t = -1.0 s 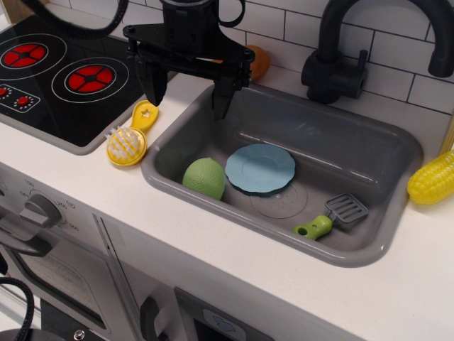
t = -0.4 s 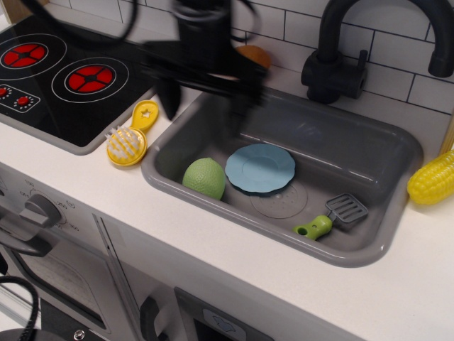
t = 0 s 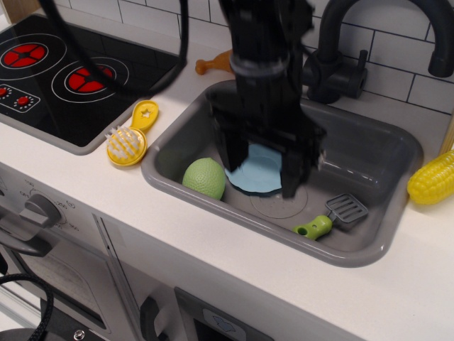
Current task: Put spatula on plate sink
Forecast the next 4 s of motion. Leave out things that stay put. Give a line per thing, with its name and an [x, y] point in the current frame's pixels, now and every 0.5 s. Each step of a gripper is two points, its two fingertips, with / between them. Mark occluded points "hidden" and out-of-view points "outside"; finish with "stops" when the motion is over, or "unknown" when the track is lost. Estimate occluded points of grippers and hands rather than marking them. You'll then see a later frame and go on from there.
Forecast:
grey spatula with green handle: [332, 216] [332, 216] [332, 216] [327, 215] [311, 209] [289, 168] [276, 173] [272, 177] [269, 180]
black robot gripper: [232, 172]/[289, 198] [267, 200]/[321, 228] [280, 218]/[332, 247] [291, 227]/[327, 243] [288, 228]/[316, 241] [272, 188]/[300, 192] [261, 193]/[289, 195] [255, 175]/[299, 175] [250, 158]/[309, 154]

